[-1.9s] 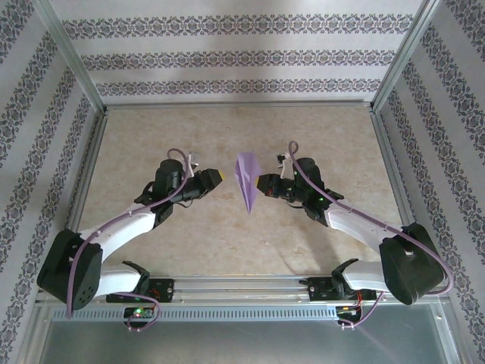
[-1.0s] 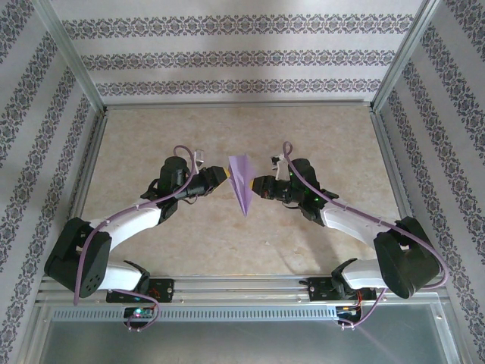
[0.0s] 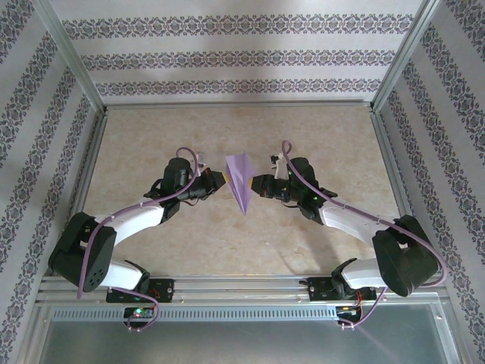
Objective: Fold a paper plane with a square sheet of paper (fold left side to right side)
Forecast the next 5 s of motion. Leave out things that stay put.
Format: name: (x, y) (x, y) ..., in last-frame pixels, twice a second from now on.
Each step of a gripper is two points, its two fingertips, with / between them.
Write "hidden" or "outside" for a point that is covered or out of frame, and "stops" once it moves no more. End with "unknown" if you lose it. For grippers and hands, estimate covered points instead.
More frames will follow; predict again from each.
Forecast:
purple paper plane: (240, 179) (240, 193) (242, 196) (243, 197) (243, 198) (245, 198) (252, 191) (260, 185) (262, 183) (260, 182) (257, 175)
robot's left gripper: (228, 179)/(228, 179) (231, 193)/(232, 193) (234, 192)/(234, 192) (234, 192)/(234, 192) (234, 193)/(234, 193) (233, 195)/(233, 195) (220, 187)/(226, 183) (207, 194)/(215, 190) stops
robot's right gripper: (249, 183)/(249, 183) (255, 193)/(264, 195) (244, 204)/(258, 208) (238, 206)/(248, 209) (239, 207)/(244, 208) (238, 209)/(240, 210) (248, 195)/(248, 195) (261, 194)/(261, 194) (262, 193)/(264, 192) (260, 194)/(265, 194) (250, 182)/(258, 183)

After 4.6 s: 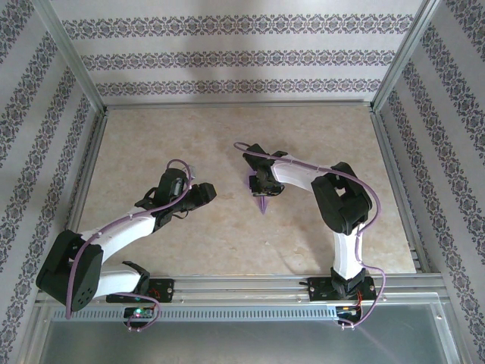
purple paper plane: (260, 181) (257, 174) (253, 167) stops
robot's left gripper: (207, 195)/(215, 191) (203, 194)/(211, 191) (198, 193)/(206, 189) (197, 195)/(206, 190) (195, 195)/(206, 189) (160, 182)/(182, 171) (132, 177)/(157, 165) (127, 178)/(154, 167) stops
robot's right gripper: (259, 194)/(265, 193) (248, 179)/(256, 179) (246, 169)/(254, 170) (248, 172)/(259, 172) (249, 168)/(262, 168) (277, 164)/(300, 164) (330, 173)/(358, 182) (330, 179)/(358, 186) (325, 174)/(351, 179) (319, 174)/(345, 177) (315, 168)/(341, 168)

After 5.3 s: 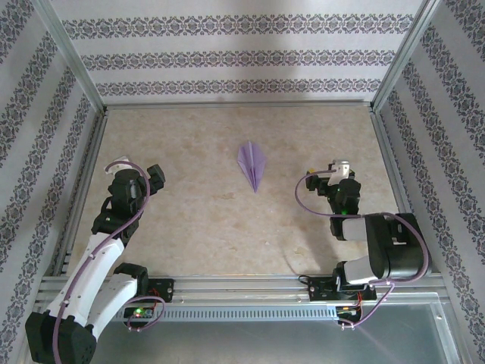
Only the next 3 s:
robot's left gripper: (126, 180)/(153, 168) (126, 180)/(153, 169) (124, 176)/(153, 168) (129, 173)/(157, 168) (132, 176)/(159, 173) (140, 178)/(166, 177) (142, 172)/(168, 171)

